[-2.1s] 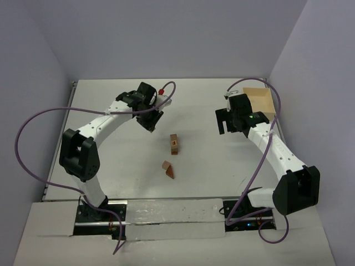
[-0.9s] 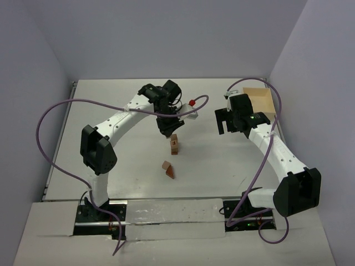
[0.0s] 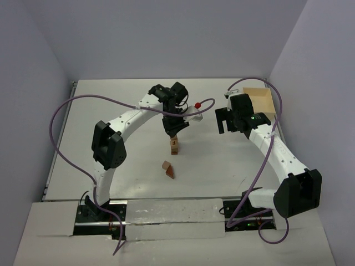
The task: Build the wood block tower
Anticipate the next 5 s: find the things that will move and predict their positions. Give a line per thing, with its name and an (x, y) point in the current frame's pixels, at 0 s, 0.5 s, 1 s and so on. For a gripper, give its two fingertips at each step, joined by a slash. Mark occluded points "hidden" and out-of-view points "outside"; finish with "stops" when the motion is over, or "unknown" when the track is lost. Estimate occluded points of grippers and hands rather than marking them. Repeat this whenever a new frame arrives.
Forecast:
robot's left gripper: (172, 132)/(173, 137) (173, 132)/(174, 137) (173, 132)/(174, 137) (172, 133)/(173, 138) (172, 133)/(174, 138) (173, 126)/(176, 136) (148, 99)/(158, 115) (109, 104)/(123, 105) (98, 106)/(114, 104) (94, 110)/(112, 107) (92, 110)/(110, 107)
robot's right gripper: (222, 128)/(240, 124) (222, 128)/(241, 124) (222, 127)/(241, 124) (222, 127)/(241, 123) (222, 127)/(241, 123) (222, 127)/(241, 123) (214, 130)/(230, 123) (177, 164)/(179, 153) (154, 171)/(156, 161) (153, 181)/(157, 170) (157, 175)/(162, 165)

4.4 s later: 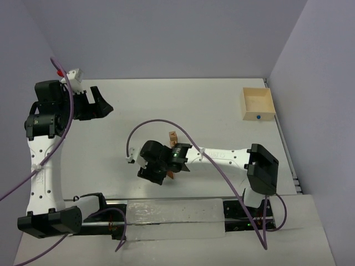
robot's right gripper: (152, 181)/(155, 170) (157, 175)/(162, 164) (161, 171)/(166, 159) (163, 171)/(168, 160) (163, 168)/(166, 162) (163, 169)/(165, 164) (161, 151)/(166, 147) (178, 139)/(184, 138) (174, 143)/(180, 142) (174, 140)/(179, 139) (173, 139)/(178, 138)

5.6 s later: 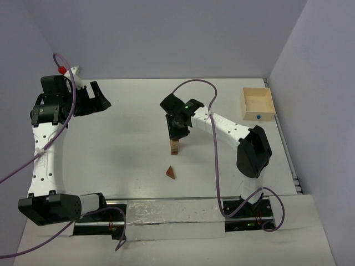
reddish-brown triangular block: (170, 173) (170, 173) (170, 173) (170, 173) (170, 173) (170, 173) hidden hidden hidden hidden (135, 135)
robot's left gripper: (92, 108)/(110, 103) (92, 107)/(110, 103) (92, 107)/(110, 103) (92, 107)/(110, 103) (97, 110)/(114, 107) (108, 116)/(124, 113) (107, 121)/(123, 118) (106, 122)/(122, 119) (106, 124)/(123, 121) (107, 127)/(123, 125) (108, 124)/(118, 118)
robot's right gripper: (172, 138)/(178, 138) (173, 139)/(178, 138) (171, 139)/(179, 138) (167, 139)/(181, 137) (163, 138)/(181, 133) (177, 156)/(185, 148) (168, 182)/(176, 173) (166, 183)/(174, 176) (170, 177)/(171, 176) (153, 164)/(153, 164) (137, 134)/(137, 134)

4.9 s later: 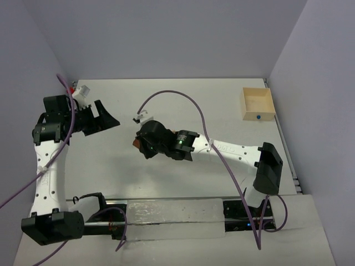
reddish-brown triangular block: (137, 144) (132, 116) (130, 118) (129, 119) (128, 119) (129, 119) (130, 120) (143, 121) (160, 129) (169, 134) (172, 136)
robot's left gripper: (106, 127)/(119, 122) (114, 123)/(121, 116) (118, 118)/(124, 111) (122, 118)/(129, 112) (124, 118)/(129, 112) (127, 116)/(130, 113) (126, 120)/(129, 117) (141, 120)/(146, 118) (157, 127)/(162, 125) (166, 131)/(172, 130) (169, 132)/(174, 131)
robot's right gripper: (141, 149)/(141, 149) (134, 123)/(134, 123) (133, 125)/(133, 125) (131, 125)/(131, 125) (130, 125)/(130, 125) (130, 125)/(130, 125) (141, 125)/(157, 120) (187, 102)/(205, 101) (211, 97)/(228, 100) (213, 103)/(230, 106) (213, 105)/(230, 107)

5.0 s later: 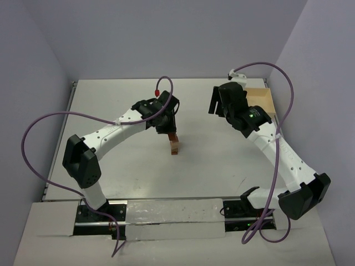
robot's left gripper: (169, 132)/(174, 131) (169, 133)/(174, 133) (169, 134)/(175, 133) (168, 134)/(177, 133) (168, 131)/(179, 131) (142, 108)/(142, 108) (152, 136)/(152, 136) (160, 138)/(160, 138) (158, 137)/(159, 137) (161, 143)/(165, 142) (161, 141)/(167, 141)
robot's right gripper: (213, 105)/(230, 107) (213, 106)/(229, 109) (213, 107)/(229, 109) (213, 108)/(229, 110) (211, 109)/(226, 111) (202, 118)/(213, 118) (193, 134)/(198, 134) (186, 133)/(191, 132) (185, 134)/(192, 132) stops

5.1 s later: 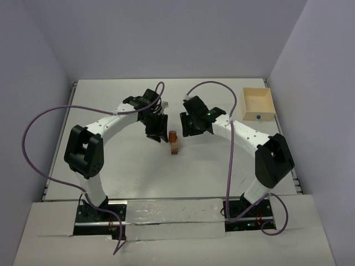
robot's left gripper: (161, 141)/(167, 141) (161, 142)/(168, 141) (161, 142)/(168, 141) (161, 142)/(168, 141) (161, 142)/(168, 141) (161, 142)/(168, 141) (160, 142)/(169, 141) (160, 142)/(168, 142) (153, 139)/(156, 138) (158, 138)/(163, 137) (161, 137)/(167, 137)
robot's right gripper: (183, 135)/(190, 134) (180, 138)/(187, 136) (178, 139)/(185, 137) (177, 139)/(185, 137) (178, 138)/(186, 136) (178, 139)/(186, 137) (178, 139)/(186, 137) (178, 139)/(186, 137) (184, 133)/(192, 132) stops

